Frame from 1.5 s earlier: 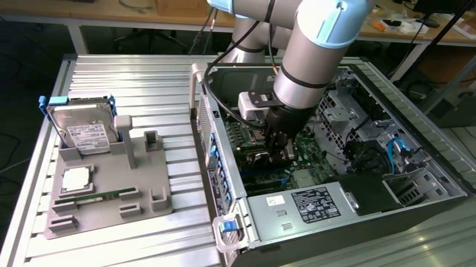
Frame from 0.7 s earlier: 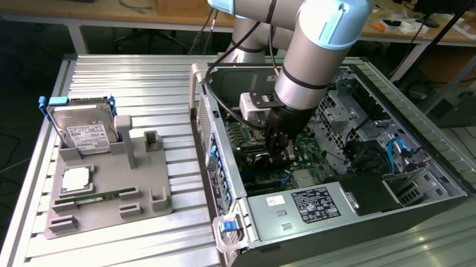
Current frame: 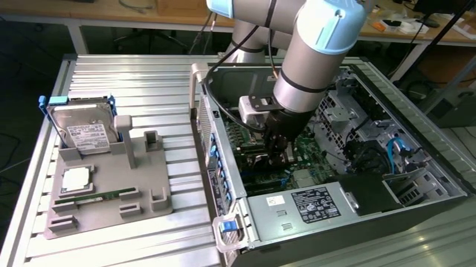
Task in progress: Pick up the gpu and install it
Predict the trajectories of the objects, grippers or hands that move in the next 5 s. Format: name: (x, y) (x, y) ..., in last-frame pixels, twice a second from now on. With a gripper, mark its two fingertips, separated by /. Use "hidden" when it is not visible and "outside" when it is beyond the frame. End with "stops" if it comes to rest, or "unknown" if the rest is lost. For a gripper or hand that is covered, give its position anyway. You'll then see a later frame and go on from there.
gripper: (264, 159)/(266, 165) (264, 159)/(266, 165) (263, 157)/(267, 167) (263, 150)/(270, 168) (266, 144)/(273, 163) (268, 142)/(274, 159) (269, 147)/(272, 155) (270, 151)/(271, 151) stops

